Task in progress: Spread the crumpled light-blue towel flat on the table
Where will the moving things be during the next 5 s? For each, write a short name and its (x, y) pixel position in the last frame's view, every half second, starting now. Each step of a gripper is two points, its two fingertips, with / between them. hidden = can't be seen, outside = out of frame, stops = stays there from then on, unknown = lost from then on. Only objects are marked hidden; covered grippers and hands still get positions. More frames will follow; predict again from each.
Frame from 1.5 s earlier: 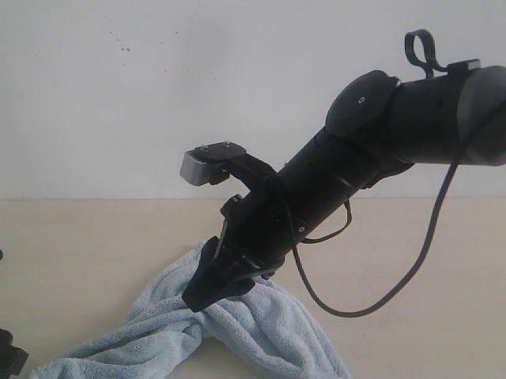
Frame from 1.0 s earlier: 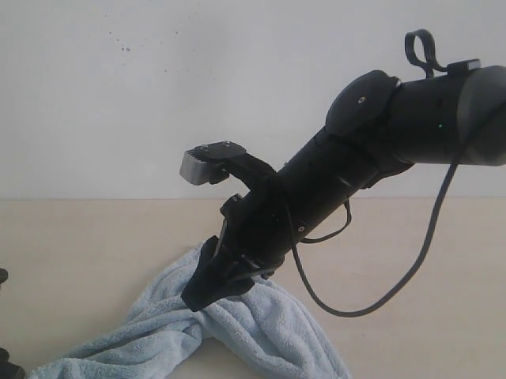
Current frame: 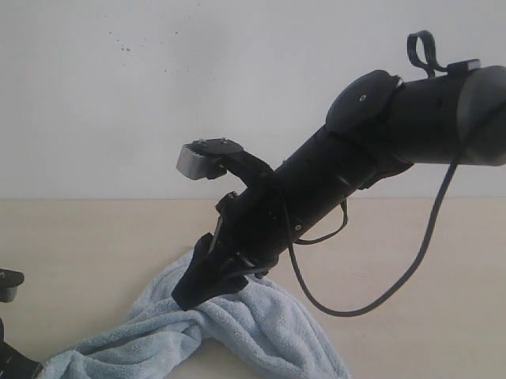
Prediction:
light-blue towel: (207, 325) (201, 326) (196, 326) (195, 326) (196, 327) (220, 327) (259, 327) (297, 328) (323, 328) (326, 328) (330, 328)
robot's right gripper: (177, 301)/(197, 283) (173, 287)/(193, 269) (207, 258)/(226, 239) (280, 248)/(280, 247) (209, 249)/(210, 249) (236, 292)/(236, 292) (351, 301)/(351, 301) (398, 240)/(398, 240) outside outside outside

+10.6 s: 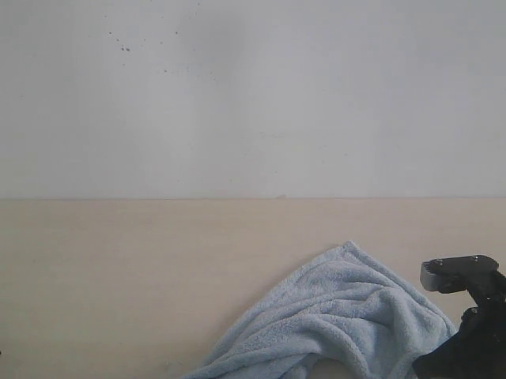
light-blue towel: (342, 322) (326, 324) (258, 321) (232, 277) (245, 281) (254, 292) (259, 311) (266, 312) (257, 316) (256, 317) (255, 321)
robot's left gripper: outside outside outside outside outside outside outside (5, 197)/(37, 223) outside/(23, 248) outside/(13, 301) outside/(13, 304)
robot's right gripper: outside (446, 377)/(449, 377) (460, 278)/(464, 277) outside outside outside (482, 209)/(486, 207) (403, 174)/(435, 162) (477, 270)/(477, 270) (453, 322)/(454, 322) (460, 347)/(461, 347)

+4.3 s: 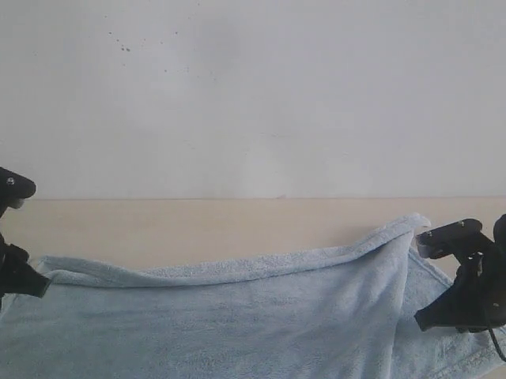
light-blue towel: (257, 316) (255, 320) stops
robot's left gripper: outside/(16, 276) outside/(13, 304) outside/(13, 305) outside/(17, 308) outside/(25, 305) outside/(27, 303) outside/(28, 302) outside/(29, 302) outside/(32, 301) (1, 284)/(39, 298) (3, 286)/(41, 298)
robot's right gripper: (460, 326)/(460, 326) (452, 328)/(452, 328) outside outside (420, 302)/(420, 302) (392, 313)/(392, 313) (386, 308)/(386, 308) (382, 305)/(382, 305) (363, 260)/(364, 260) (331, 222)/(332, 222) (241, 293)/(241, 293)

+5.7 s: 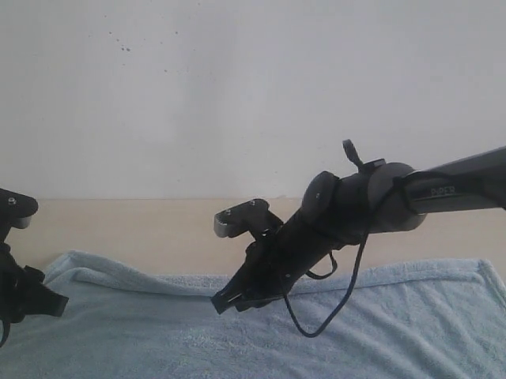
light-blue towel: (255, 324) (255, 324) (255, 324) (255, 318) (255, 316) (255, 316) (255, 316) (263, 316) (267, 317) stops
robot's left gripper: (2, 286)/(41, 298) (2, 286)/(41, 298) (2, 286)/(41, 298) (2, 287)/(41, 298) (2, 287)/(41, 298) (1, 310)/(40, 321) (7, 290)/(48, 298) (10, 288)/(50, 296) (9, 260)/(51, 267) outside outside
robot's right gripper: (237, 304)/(237, 303) (242, 301)/(242, 301) (249, 301)/(250, 301) (238, 263)/(238, 263) (290, 217)/(290, 217) (370, 271)/(370, 271) (504, 360)/(504, 360) outside (504, 274)/(504, 274) (502, 223)/(502, 223) outside

